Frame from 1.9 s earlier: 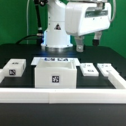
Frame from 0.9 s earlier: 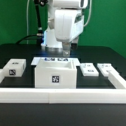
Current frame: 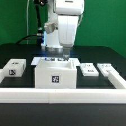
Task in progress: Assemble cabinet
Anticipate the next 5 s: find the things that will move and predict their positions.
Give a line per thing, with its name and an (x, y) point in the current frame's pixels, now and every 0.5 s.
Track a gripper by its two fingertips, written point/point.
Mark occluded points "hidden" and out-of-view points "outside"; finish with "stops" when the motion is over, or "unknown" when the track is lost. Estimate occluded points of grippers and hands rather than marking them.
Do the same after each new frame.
white cabinet body: (56, 73) (56, 73) (56, 73) (56, 73) (56, 73) (55, 73) (56, 73) (58, 75) (69, 79) (80, 80) (92, 81)
gripper: (66, 58)/(66, 52) (64, 59)/(64, 53) (64, 63)/(64, 56) (63, 70)/(63, 61) (63, 70)/(63, 63) (63, 67)/(63, 66) (63, 67)/(63, 66) (66, 68)/(66, 68) (74, 73)/(74, 72) (82, 74)/(82, 73) (95, 75)/(94, 75)

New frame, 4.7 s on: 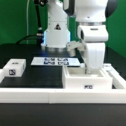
white cabinet body: (86, 81) (96, 81) (97, 81) (97, 81) (98, 81) (98, 82) (98, 82) (97, 80) stops
gripper: (88, 75)/(88, 74) (98, 75)/(98, 75) (99, 75)/(99, 75) (101, 79)/(96, 72) (101, 80)/(95, 70) (103, 65)/(99, 58) (103, 64)/(100, 57) (107, 64)/(103, 57) (108, 64)/(104, 58) (108, 69)/(104, 62) (108, 72)/(105, 66)

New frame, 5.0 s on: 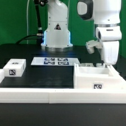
white cabinet door: (107, 70) (108, 70) (108, 70) (106, 63) (101, 61) (98, 60) (98, 61) (97, 61) (97, 60) (97, 60) (98, 61)
gripper: (108, 72)/(105, 66) (106, 70)/(106, 68) (106, 69)/(106, 69) (103, 61)/(103, 60) (99, 59)/(98, 59) (96, 58)/(96, 58) (95, 59)/(95, 58) (95, 59)/(95, 58) (95, 58)/(95, 57) (95, 58)/(95, 57) (96, 59)/(95, 59)

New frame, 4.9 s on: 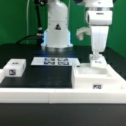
white cabinet door: (98, 61) (98, 62) (101, 65) (102, 66) (104, 70) (105, 71) stops
gripper: (96, 59)/(95, 58) (96, 60)/(95, 59) (99, 63)/(99, 63) (99, 64)/(99, 63) (101, 68)/(100, 67) (102, 69)/(102, 69) (102, 70)/(101, 68) (103, 73)/(100, 66) (101, 64)/(98, 58) (96, 57)/(93, 51) (95, 56)/(93, 51)

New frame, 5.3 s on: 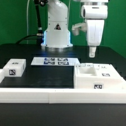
white cabinet door: (89, 70) (89, 70) (89, 70) (89, 70) (89, 69) (89, 68) (86, 61) (85, 59) (85, 58) (85, 59) (85, 60)
gripper: (92, 56)/(90, 51) (90, 63)/(88, 57) (89, 69)/(88, 62) (88, 69)/(88, 64) (88, 67)/(88, 66) (88, 66)/(88, 66) (84, 57)/(84, 56) (83, 56)/(83, 56) (84, 55)/(84, 55) (84, 57)/(84, 56) (84, 58)/(84, 57)

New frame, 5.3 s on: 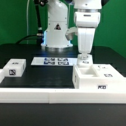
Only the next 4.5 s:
white cabinet door: (85, 61) (84, 60) (83, 60) (83, 60) (83, 61) (83, 62) (85, 65) (86, 66) (89, 70) (90, 72)
gripper: (84, 59)/(84, 58) (84, 58)/(84, 58) (82, 58)/(82, 57) (82, 57)/(81, 57) (81, 59)/(81, 58) (81, 60)/(81, 60) (83, 62)/(82, 62) (85, 65)/(85, 64) (89, 70)/(88, 69) (88, 70)/(88, 69)

